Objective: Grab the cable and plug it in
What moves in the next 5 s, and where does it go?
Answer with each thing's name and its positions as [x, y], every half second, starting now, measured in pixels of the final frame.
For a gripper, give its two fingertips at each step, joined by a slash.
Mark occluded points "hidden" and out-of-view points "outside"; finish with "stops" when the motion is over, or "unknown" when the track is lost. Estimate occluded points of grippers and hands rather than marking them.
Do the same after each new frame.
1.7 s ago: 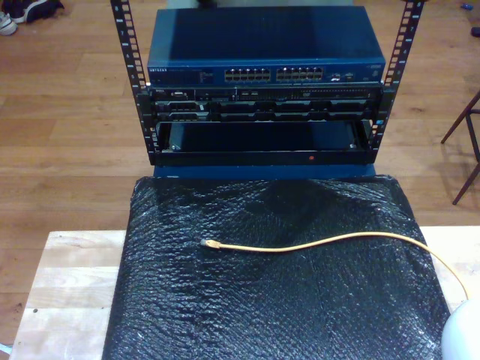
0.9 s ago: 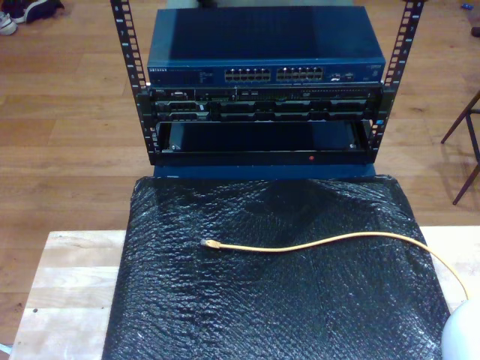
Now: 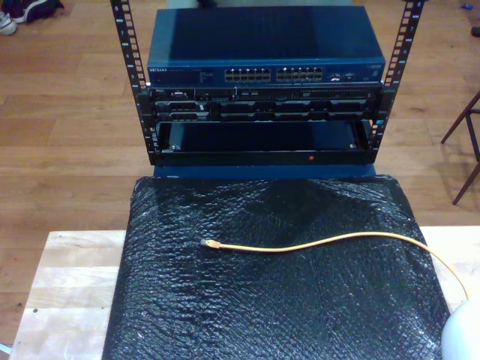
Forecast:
robot's left gripper: outside outside outside outside outside [14, 351]/outside [44, 331]/outside [78, 323]/outside [93, 314]/outside [110, 310]/[98, 358] [106, 303]/[104, 345]
robot's right gripper: outside outside outside outside outside outside outside outside [432, 219]/[424, 173] [346, 226]/[339, 183] [283, 230]/[280, 190]

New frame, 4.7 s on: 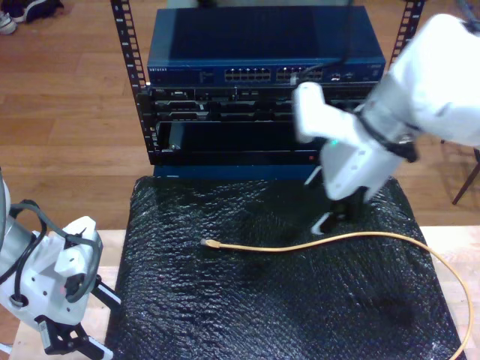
robot's left gripper: [113, 307]/[104, 354] [105, 302]/[104, 343] [100, 302]/[105, 339] [100, 306]/[106, 341] stops
robot's right gripper: [325, 230]/[317, 188] [270, 237]/[269, 198] [239, 259]/[244, 222] [233, 260]/[241, 225] [218, 262]/[226, 228] [230, 249]/[235, 225] [223, 253]/[228, 231] [224, 250]/[226, 236] [224, 248]/[226, 236] [224, 246]/[226, 238] [222, 226]/[223, 220]

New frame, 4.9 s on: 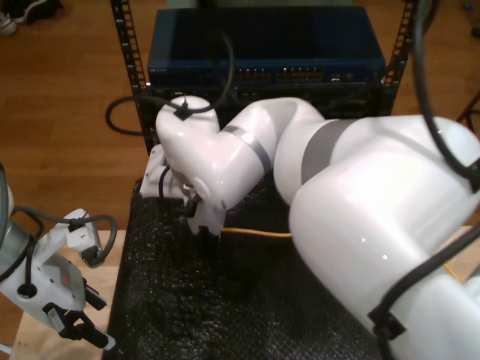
yellow ethernet cable: [361, 231] [370, 227] [382, 225] [387, 230] [390, 235] [393, 239] [391, 240] [391, 238] [395, 240] stops
robot's left gripper: [101, 307]/[107, 342] [105, 311]/[109, 346] [138, 272]/[140, 309] [200, 239]/[200, 277] [227, 198]/[229, 235] [248, 186]/[247, 226] [254, 191]/[252, 224] [263, 188]/[260, 218] [254, 185]/[252, 213] [255, 189]/[254, 210] [257, 186]/[256, 203]
robot's right gripper: [221, 230]/[222, 225] [241, 220]/[241, 215] [253, 205]/[253, 200] [289, 205]/[288, 200] [288, 212]/[286, 206] [283, 215]/[282, 209] [277, 209]/[276, 203] [275, 205]/[274, 199] [282, 202]/[281, 197] stops

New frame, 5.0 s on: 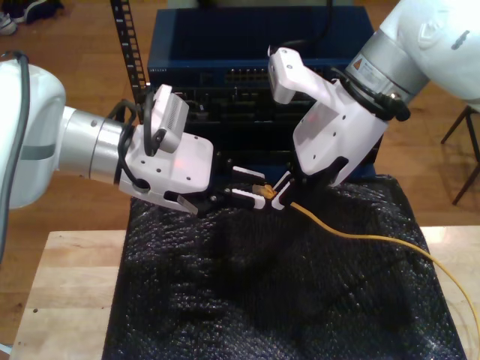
yellow ethernet cable: [395, 240] [395, 240] [389, 243] [385, 241] [387, 242] [389, 243] [373, 230] [371, 238] [367, 238] [361, 241] [359, 243]
robot's left gripper: [257, 186]/[256, 203] [257, 187]/[257, 201] [245, 187]/[246, 191] [247, 186]/[247, 190] [252, 187]/[252, 191] [253, 185]/[253, 188] [241, 163]/[240, 165] [242, 166]/[240, 168] [237, 158]/[233, 160] [233, 162]/[228, 162] [230, 160]/[225, 161]
robot's right gripper: [281, 203]/[280, 197] [282, 202]/[281, 197] [281, 203]/[281, 197] [286, 214]/[281, 185] [298, 206]/[284, 162] [307, 186]/[292, 133] [322, 194]/[307, 128] [291, 183]/[277, 112] [279, 179]/[265, 105] [259, 182]/[245, 114] [253, 173]/[244, 124]

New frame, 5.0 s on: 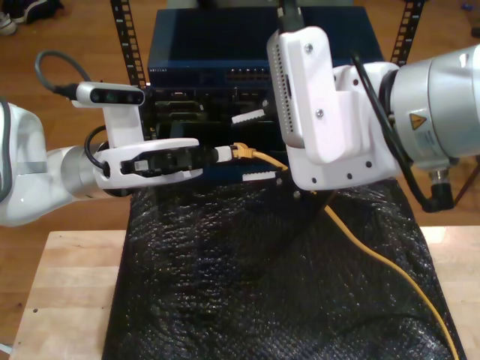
yellow ethernet cable: [359, 243] [359, 233] [360, 224] [360, 214] [373, 202] [392, 202] [410, 213] [413, 216] [415, 220] [419, 225] [422, 231]
robot's left gripper: [230, 160]/[225, 161] [229, 160]/[224, 160] [229, 160]/[224, 160] [231, 161]/[212, 160] [223, 152]/[189, 152] [180, 142]/[164, 146] [119, 154]/[109, 174] outside outside outside outside
robot's right gripper: [253, 173]/[244, 124] [250, 166]/[244, 133] [247, 159]/[244, 141] [244, 154]/[243, 145] [241, 138]/[240, 128] [304, 106]/[305, 99] [335, 138]/[336, 132] [341, 156]/[342, 151] [340, 161]/[342, 155] [342, 169]/[343, 164] [343, 178]/[344, 173]

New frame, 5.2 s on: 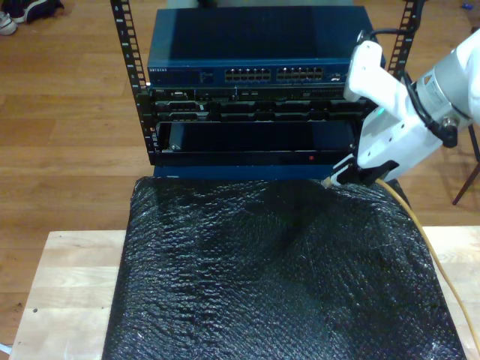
yellow ethernet cable: [422, 232] [422, 234] [421, 235] [422, 235] [420, 237] [411, 237] [410, 225] [407, 221] [409, 227] [411, 230] [405, 221]
robot's right gripper: [343, 180]/[345, 175] [343, 185]/[344, 179] [343, 187]/[344, 182] [345, 190]/[346, 185] [339, 197]/[340, 192] [339, 187]/[340, 181] [340, 143]/[340, 137] [325, 134]/[325, 127] [325, 135]/[325, 129] [323, 142]/[322, 136] [317, 124]/[316, 118]

